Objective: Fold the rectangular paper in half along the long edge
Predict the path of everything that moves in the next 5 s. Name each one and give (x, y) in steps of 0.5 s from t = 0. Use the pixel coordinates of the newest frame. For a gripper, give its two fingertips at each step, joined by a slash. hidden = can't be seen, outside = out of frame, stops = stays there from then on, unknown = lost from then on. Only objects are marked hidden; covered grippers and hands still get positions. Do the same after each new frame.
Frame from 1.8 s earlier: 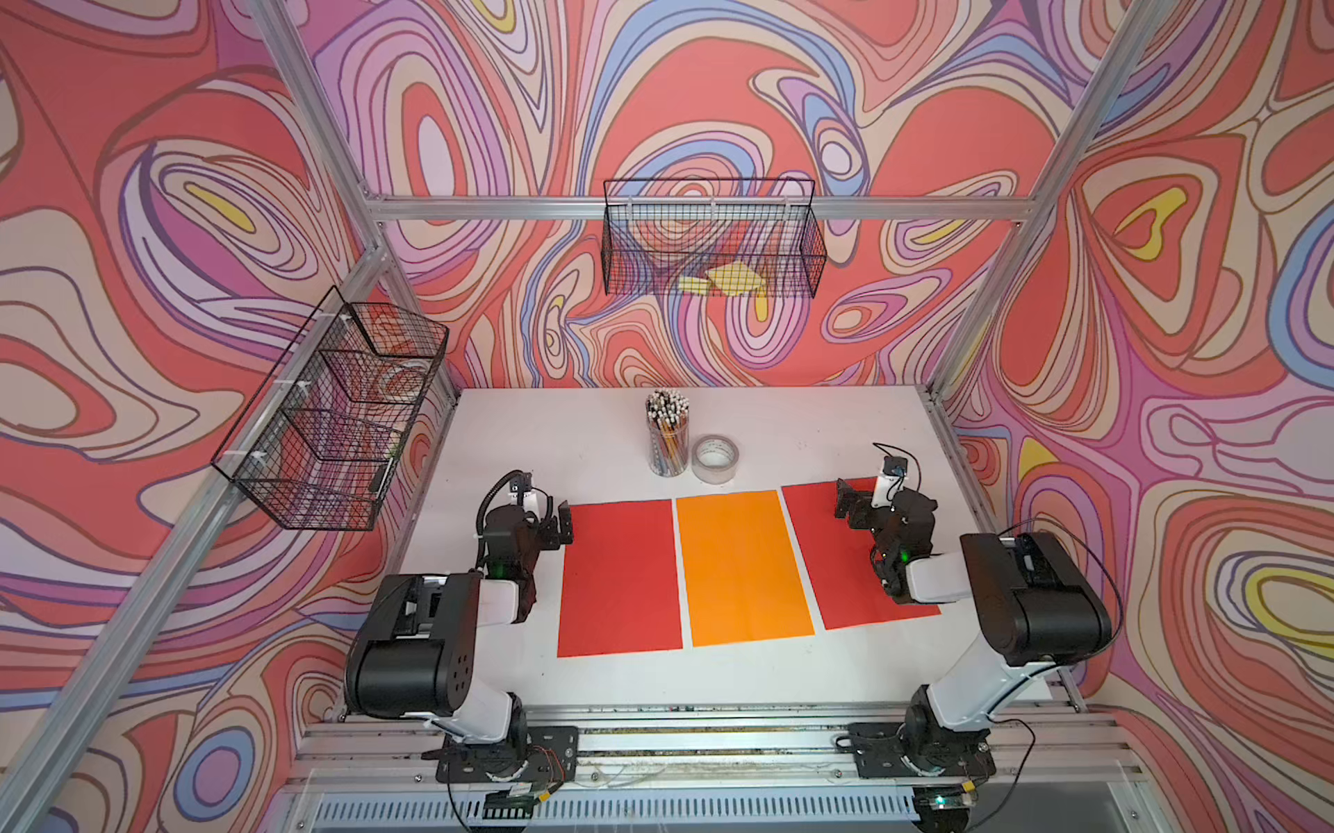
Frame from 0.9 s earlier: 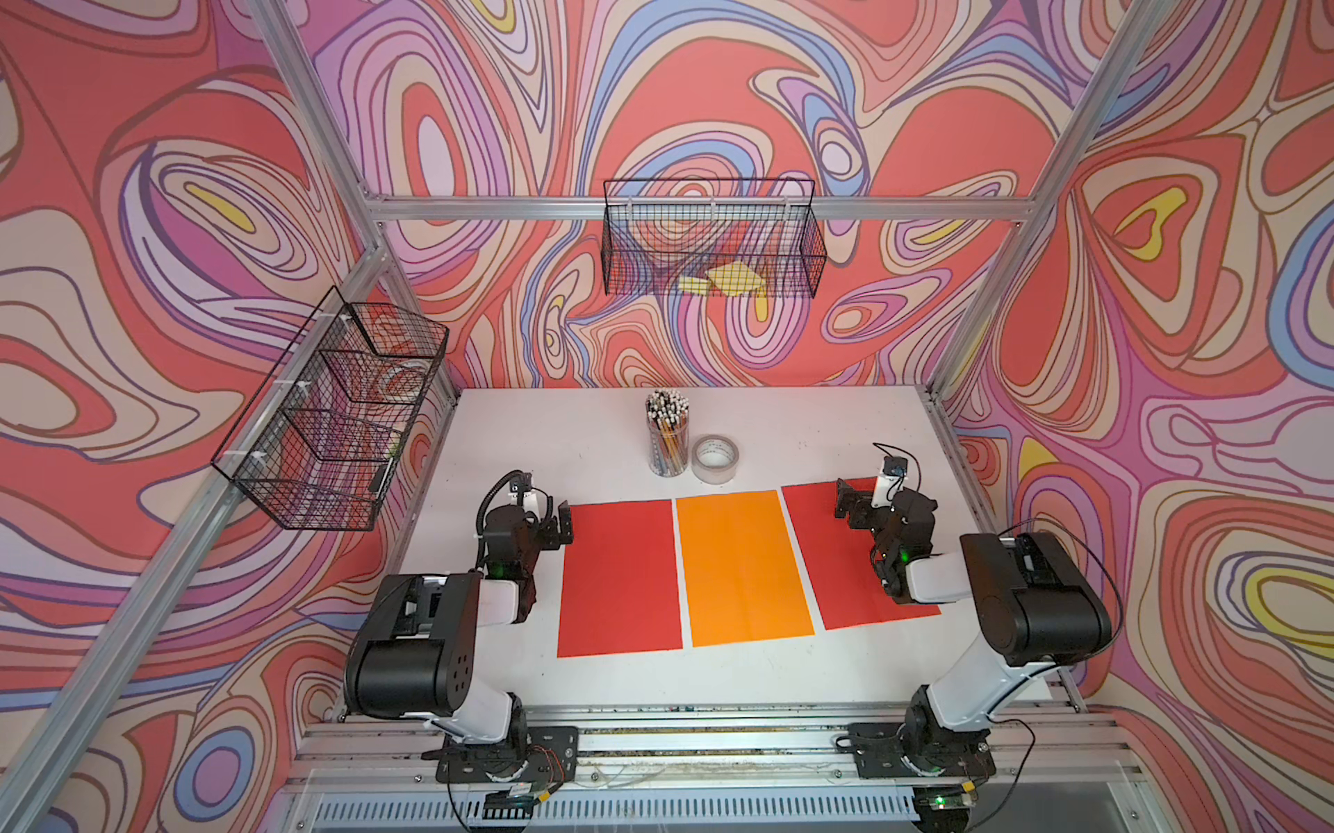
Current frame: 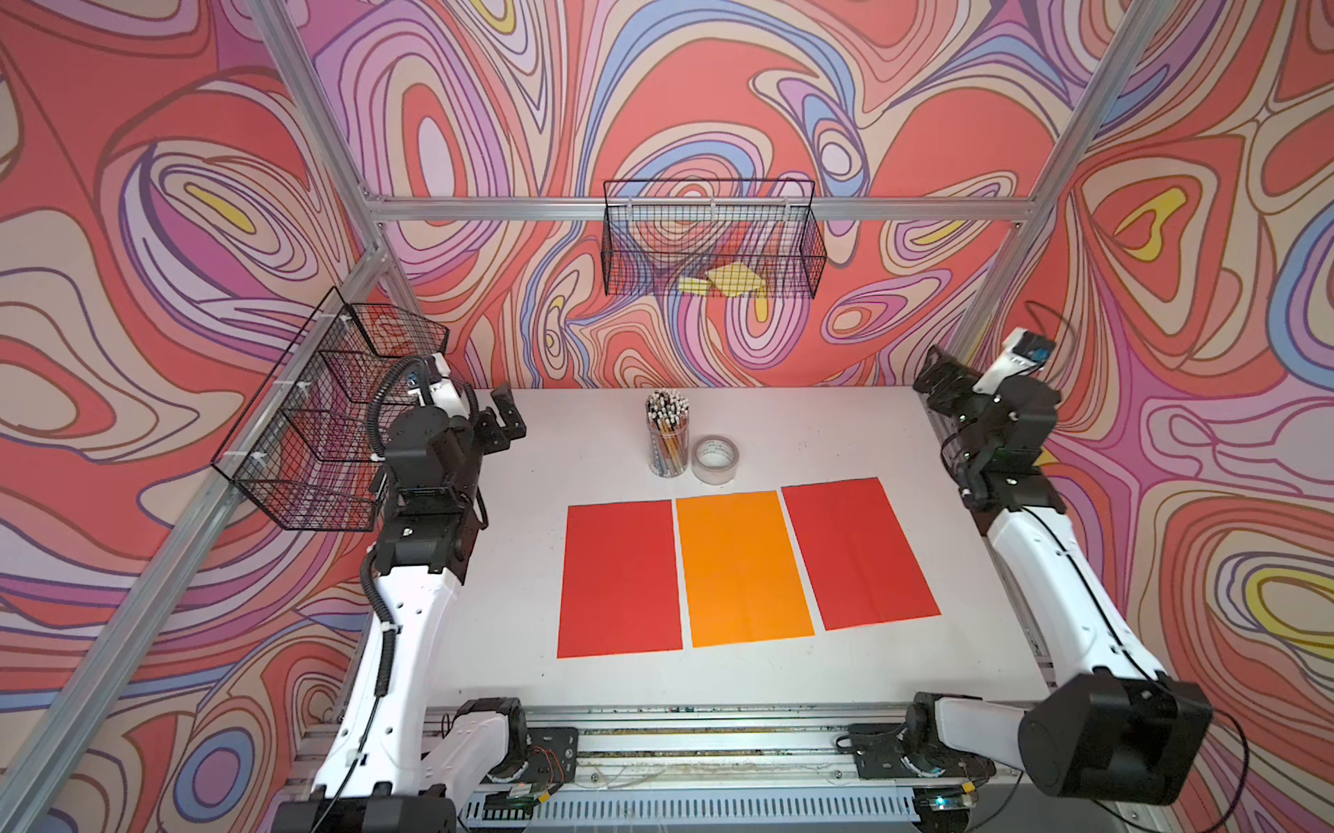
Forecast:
red paper sheet: (859, 552) (859, 552) (859, 552) (859, 552) (859, 552) (859, 552) (859, 552) (859, 552) (859, 552) (838, 552) (802, 552)
orange paper sheet: (742, 566) (742, 566) (742, 566) (742, 566) (742, 566) (742, 566) (705, 570) (643, 579) (630, 581) stops
red paper sheet: (619, 577) (619, 577) (619, 577) (619, 577) (619, 577) (619, 577) (589, 575) (527, 573) (513, 573) stops
robot's left gripper: (442, 398)/(505, 383) (487, 399)/(537, 386) (684, 489)/(728, 497) (727, 537)/(741, 540) (730, 563)/(730, 563) (714, 570)/(715, 570) (675, 573)/(675, 573) (614, 576)/(615, 576) (600, 557)/(639, 552) stops
robot's right gripper: (933, 347)/(985, 371) (903, 389)/(950, 417) (875, 463)/(922, 488) (868, 473)/(914, 497) (864, 476)/(909, 499) (864, 475)/(909, 499) (862, 481)/(906, 505) (854, 500)/(897, 524) (852, 518)/(894, 541) (824, 533)/(864, 553) (781, 538)/(822, 554)

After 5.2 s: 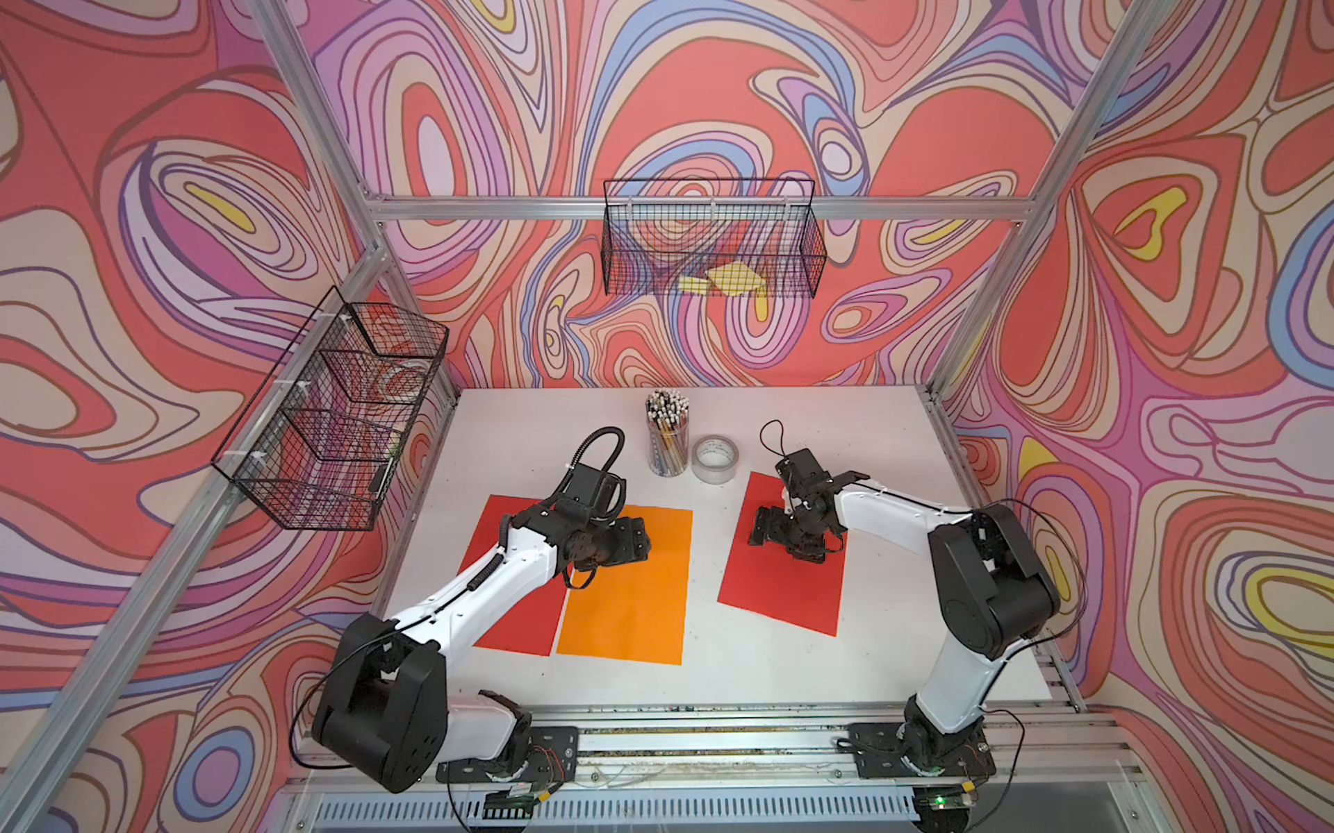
red paper sheet: (788, 552) (766, 563) (787, 581) (792, 581) (792, 581) (792, 581) (788, 576) (778, 571) (772, 573) (767, 571) (763, 566)
robot's left gripper: (611, 552)/(649, 544) (630, 540)/(667, 533) (649, 537)/(683, 532) (728, 538)/(754, 539) (755, 561)/(764, 562) (759, 568)/(760, 569) (757, 573)/(758, 573) (757, 573)/(757, 573) (756, 572)/(757, 572) (756, 563)/(757, 563) (741, 550)/(742, 550)
robot's right gripper: (750, 542)/(791, 556) (714, 558)/(755, 565) (752, 582)/(797, 582) (807, 527)/(850, 554) (823, 560)/(863, 593) (820, 568)/(859, 601) (806, 550)/(839, 580) (789, 551)/(816, 579) (779, 559)/(797, 585) (776, 561)/(790, 588) (772, 565)/(786, 593)

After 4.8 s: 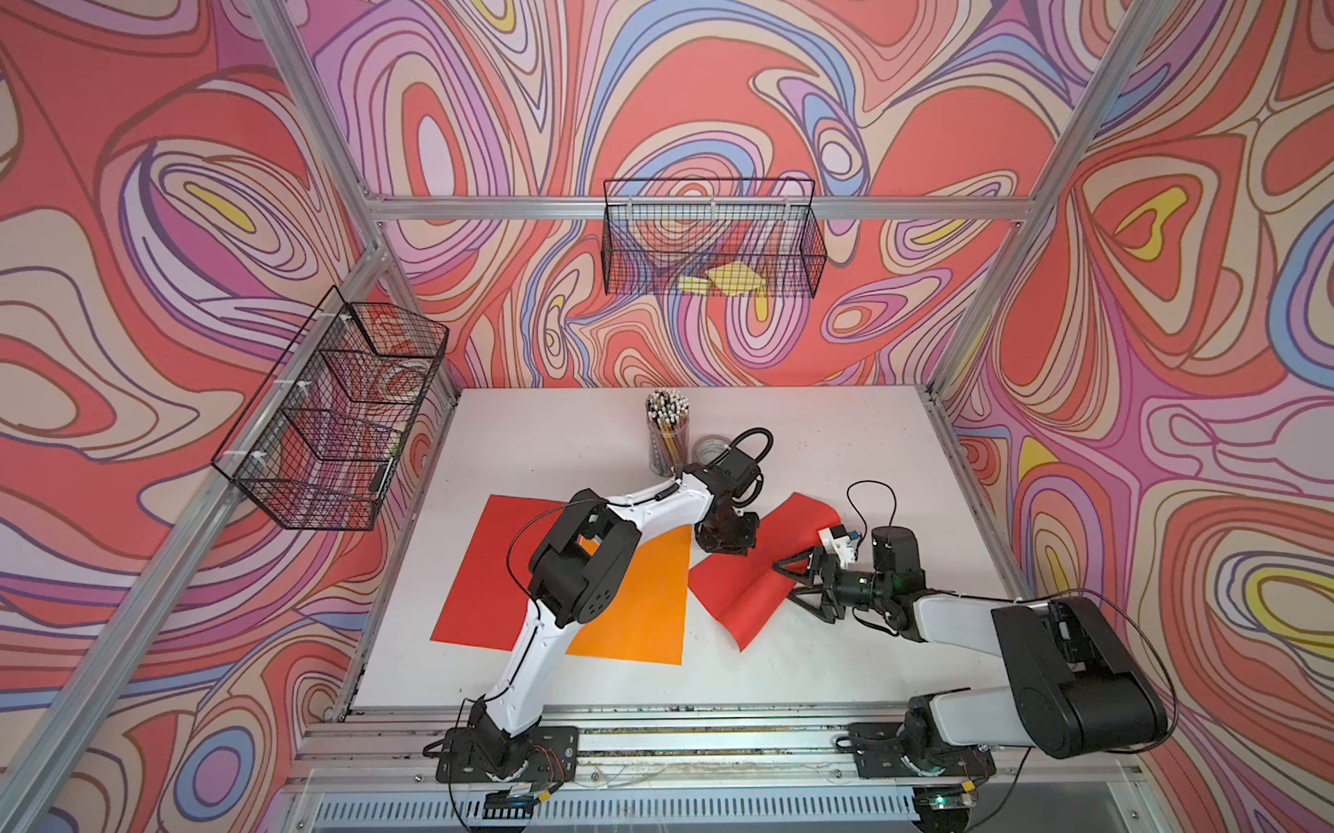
robot's right gripper: (774, 567)/(787, 595) (773, 546)/(790, 571) (800, 494)/(821, 521) (850, 486)/(874, 517) (844, 504)/(868, 536) (815, 507)/(835, 536) (780, 537)/(801, 568) (783, 542)/(802, 570) (791, 553)/(813, 578) (794, 557)/(811, 576) (794, 546)/(813, 571)

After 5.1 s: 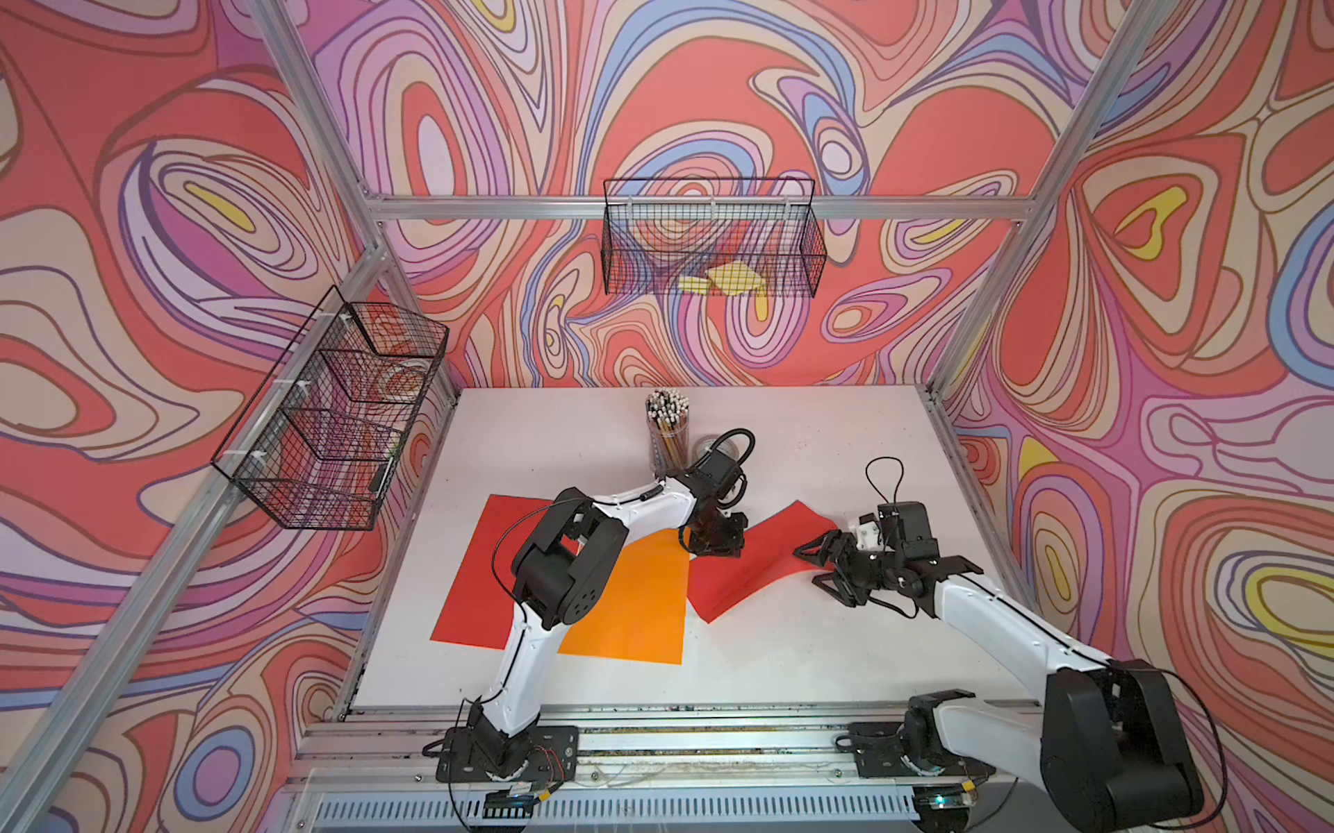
robot's left gripper: (739, 555)/(740, 555) (739, 556)/(740, 556) (739, 555)/(740, 555) (740, 561)/(741, 560) (754, 562)/(755, 562) (692, 532)/(708, 530) (705, 551)/(724, 548) (738, 557)/(741, 557) (741, 565)/(742, 565) (737, 574)/(737, 574) (757, 566)/(758, 566)
robot's right gripper: (795, 553)/(813, 581) (798, 562)/(815, 592) (808, 580)/(816, 591) (816, 578)/(816, 578) (817, 522)/(818, 522) (814, 503)/(815, 503) (811, 517)/(812, 517) (813, 523)/(814, 523) (797, 519)/(798, 519) (796, 515)/(797, 515) (793, 533)/(802, 535)

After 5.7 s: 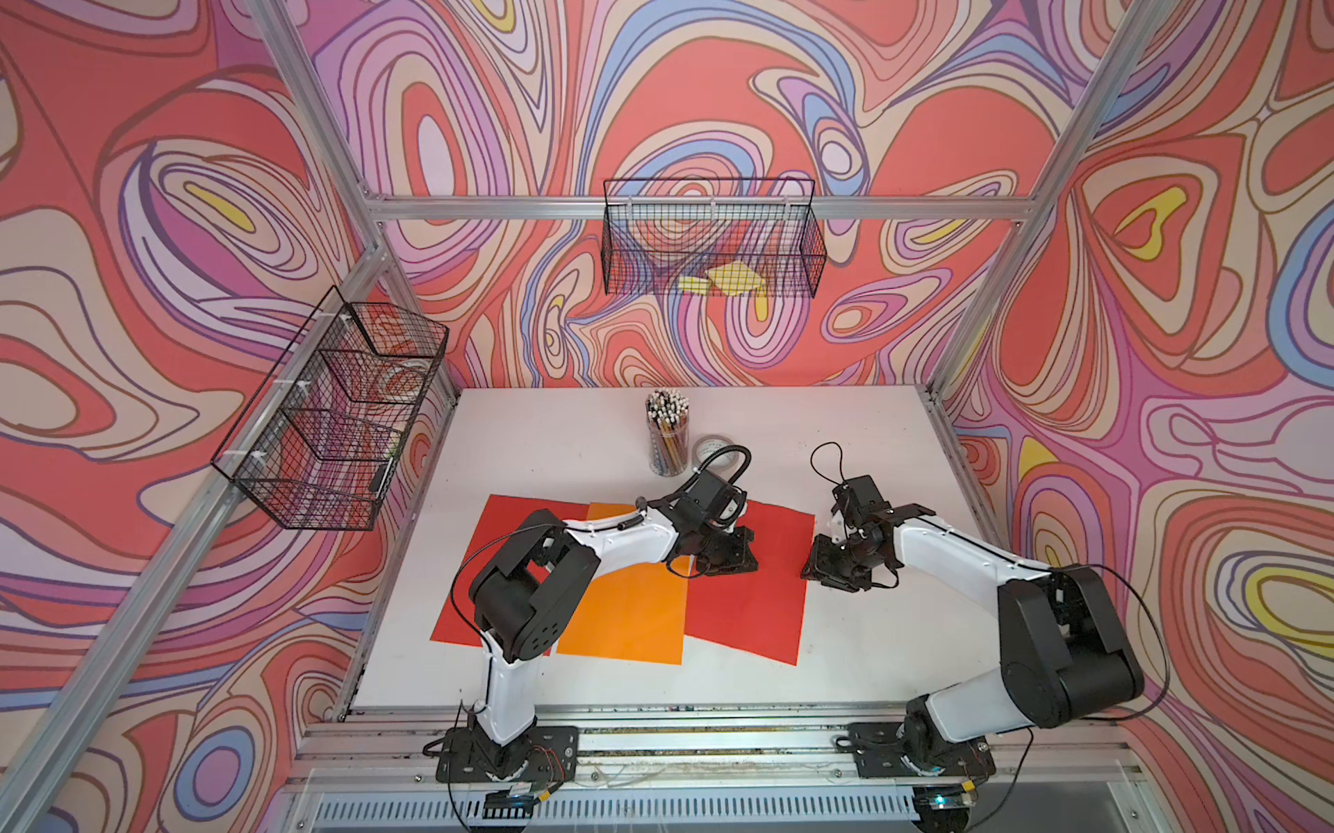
robot's left gripper: (757, 568)/(758, 568) (759, 566)/(760, 566) (746, 582)/(746, 582) (748, 581)/(748, 581) (747, 581)/(748, 581) (747, 579)/(748, 579) (748, 580)/(748, 580) (748, 580)/(748, 580) (737, 575)/(757, 572) (716, 547)/(730, 544) (725, 563)/(732, 562)
robot's right gripper: (803, 575)/(822, 583) (794, 583)/(815, 599) (784, 575)/(802, 590) (770, 571)/(785, 586) (740, 585)/(753, 598) (739, 575)/(754, 585) (750, 570)/(766, 582) (775, 570)/(782, 576) (786, 573)/(787, 574) (798, 553)/(799, 553) (806, 559)/(807, 559)

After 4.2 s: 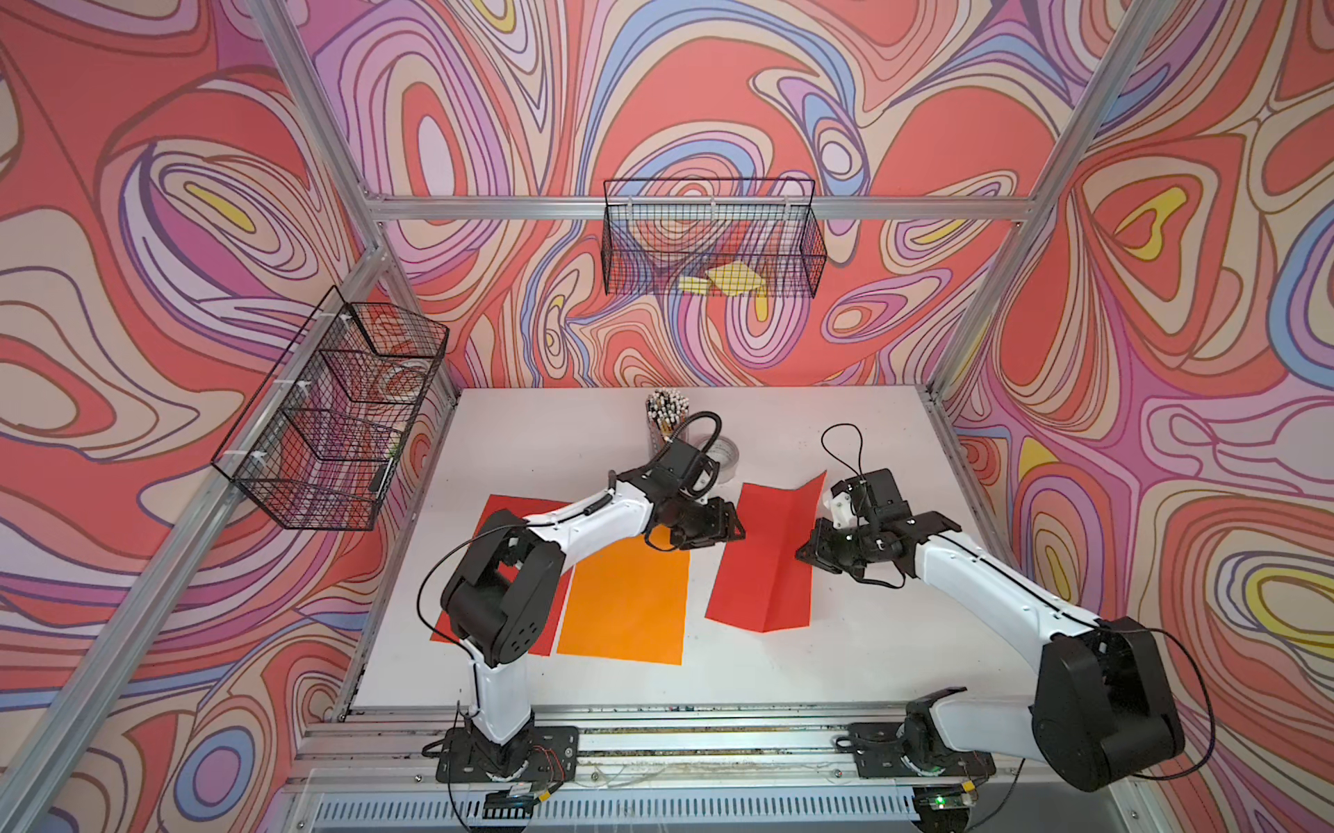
robot's left gripper: (716, 542)/(744, 535) (722, 557)/(732, 555) (731, 572)/(735, 571) (736, 575)/(736, 575) (737, 575)/(738, 575) (737, 575)/(738, 575) (737, 575)/(738, 575) (737, 575)/(738, 575) (736, 575)/(736, 575) (730, 575)/(731, 575) (721, 574)/(722, 574)
robot's right gripper: (798, 555)/(799, 555) (804, 563)/(805, 563) (806, 559)/(807, 559) (802, 556)/(803, 557) (771, 561)/(772, 561) (755, 561)/(756, 561) (750, 574)/(751, 574) (745, 573)/(746, 573) (735, 569)/(749, 572) (727, 567)/(746, 572) (718, 564)/(737, 571)

